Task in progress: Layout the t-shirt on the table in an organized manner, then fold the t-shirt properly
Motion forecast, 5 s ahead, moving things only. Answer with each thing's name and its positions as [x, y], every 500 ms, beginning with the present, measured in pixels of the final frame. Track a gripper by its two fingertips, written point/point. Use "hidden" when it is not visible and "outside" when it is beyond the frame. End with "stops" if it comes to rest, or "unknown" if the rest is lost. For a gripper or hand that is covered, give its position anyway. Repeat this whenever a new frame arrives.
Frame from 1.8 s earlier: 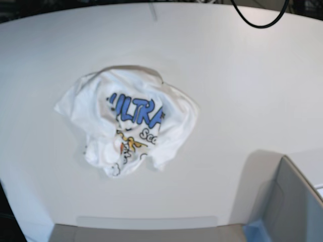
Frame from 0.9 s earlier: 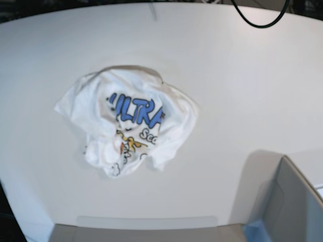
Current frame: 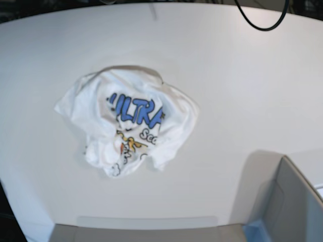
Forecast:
white printed t-shirt: [129, 117] [129, 117] [129, 117] [129, 117] [129, 117] [129, 117] [129, 117] [129, 117] [136, 118] [154, 121] [172, 125]
robot's left gripper: outside outside [253, 3]/[253, 3] [241, 16]/[241, 16] [217, 53]/[209, 52] [210, 72]/[201, 70] [157, 67]/[145, 61] [155, 89]/[141, 85] [150, 88]/[138, 87] [151, 90]/[150, 90] [220, 142]/[219, 142]
robot's right gripper: outside outside [90, 6]/[90, 6] [72, 21]/[72, 21] [76, 54]/[70, 54] [82, 74]/[72, 74] [45, 81]/[35, 79] [41, 74]/[31, 72] [34, 74]/[25, 72] stops

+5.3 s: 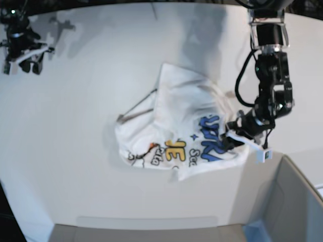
white printed t-shirt: [184, 127] [184, 127] [184, 127] [184, 127] [185, 131] [184, 136] [195, 137] stops
robot's left gripper: [226, 144]/[218, 145] [211, 101]/[199, 102] [172, 53]/[156, 47] [169, 70]/[153, 64] [177, 85]/[176, 85] [227, 111]/[226, 112] [274, 121]/[273, 122] [275, 121]/[274, 122] [274, 120]/[273, 121] [274, 120]/[273, 121] [273, 118]/[272, 119]
robot's right gripper: [36, 73]/[26, 71] [35, 74]/[26, 72] [36, 76]/[27, 73] [36, 74]/[27, 72] [36, 74]/[27, 72] [74, 81]/[65, 81] [118, 99]/[109, 101] [146, 103]/[136, 106] [146, 105]/[137, 104] [146, 109]/[138, 108] [138, 122]/[137, 122]

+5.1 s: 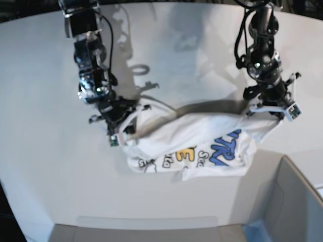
white printed t-shirt: [195, 140] [182, 139] [181, 138] [181, 137] [181, 136] [183, 135] [186, 134] [186, 132] [182, 127] [181, 125] [181, 125]
orange cloth: hidden hidden hidden [314, 160] [312, 148] [312, 147] [312, 148] [316, 160] [318, 169] stops
robot's left gripper: [274, 116]/[273, 117] [272, 111]/[271, 112] [271, 110]/[270, 111] [271, 105]/[270, 106] [271, 106]/[270, 106] [271, 106]/[270, 107] [270, 106]/[269, 107] [270, 106]/[269, 107] [270, 106]/[269, 106] [270, 102]/[268, 103] [270, 103]/[269, 103]
robot's right gripper: [128, 133]/[127, 133] [106, 143]/[105, 143] [128, 120]/[115, 130] [109, 140]/[94, 141] [106, 150]/[92, 149] [117, 144]/[103, 145] [123, 138]/[108, 142] [123, 139]/[121, 140] [116, 124]/[115, 125] [120, 113]/[114, 116] [120, 112]/[119, 112]

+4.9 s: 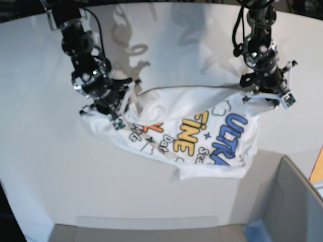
white printed t-shirt: [181, 125] [181, 126] [163, 146] [170, 201] [178, 189] [168, 149] [167, 144] [163, 181] [166, 219] [164, 204] [163, 151]
orange cloth: [318, 168] hidden hidden hidden hidden hidden hidden hidden hidden hidden [321, 134]
robot's left gripper: [270, 103]/[269, 103] [271, 105]/[270, 106] [279, 154]/[278, 155] outside [283, 184]/[281, 184] [260, 94]/[258, 94] [262, 109]/[260, 109] [262, 221]/[261, 222] outside [269, 173]/[267, 174] [251, 104]/[250, 104]
robot's right gripper: [121, 111]/[117, 113] [115, 132]/[115, 132] [89, 185]/[88, 186] outside [55, 225]/[54, 225] [80, 121]/[79, 121] [69, 138]/[68, 138] [77, 218]/[77, 218] outside [66, 197]/[65, 197] [62, 131]/[61, 131]

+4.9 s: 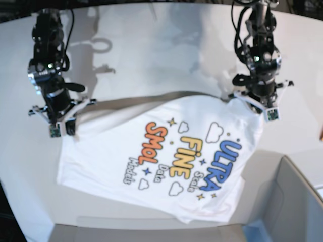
white printed t-shirt: [164, 155] [161, 138] [158, 125] [158, 128] [156, 132] [154, 134] [153, 137] stops
orange cloth: [321, 134] hidden [321, 130] [322, 129] [322, 129] [319, 140] [318, 134] [318, 134] [318, 134] [318, 133] [316, 136]
robot's left gripper: [253, 115]/[252, 115] [259, 72]/[257, 72] [258, 58]/[256, 58] [258, 72]/[257, 73] [255, 106]/[253, 106] [252, 118]/[250, 118] [253, 127]/[252, 127] [241, 134]/[240, 134] [240, 134]/[239, 134] [242, 135]/[234, 134] [245, 163]/[230, 161]
robot's right gripper: [70, 136]/[70, 136] [45, 96]/[45, 96] [48, 78]/[47, 78] [51, 86]/[50, 86] [51, 94]/[50, 94] [51, 99]/[50, 99] [43, 102]/[43, 101] [45, 95]/[44, 95] [43, 101]/[43, 101] [44, 100]/[44, 100] [47, 108]/[35, 104]

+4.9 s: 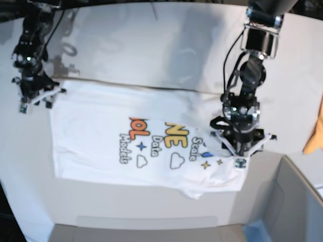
white printed t-shirt: [151, 137] [151, 137] [151, 137] [151, 137] [151, 137] [152, 139] [149, 139] [141, 137] [137, 136] stops
orange cloth: [316, 136] [316, 136] [319, 151] [321, 170] [322, 177] [322, 177] [322, 177] [322, 177] [322, 177] [322, 177] hidden
robot's left gripper: [244, 153]/[231, 151] [245, 136]/[232, 134] [266, 127]/[247, 128] [248, 107]/[228, 107] [239, 104]/[225, 104] [246, 104]/[241, 104] [260, 105]/[255, 105] [247, 94]/[235, 95] [235, 93]/[222, 96] [227, 96]/[219, 98] [224, 93]/[221, 93]
robot's right gripper: [47, 107]/[36, 103] [47, 104]/[36, 101] [43, 101]/[33, 98] [45, 100]/[34, 97] [55, 109]/[43, 107] [89, 107]/[77, 107] [74, 110]/[63, 109] [68, 109]/[57, 107] stops

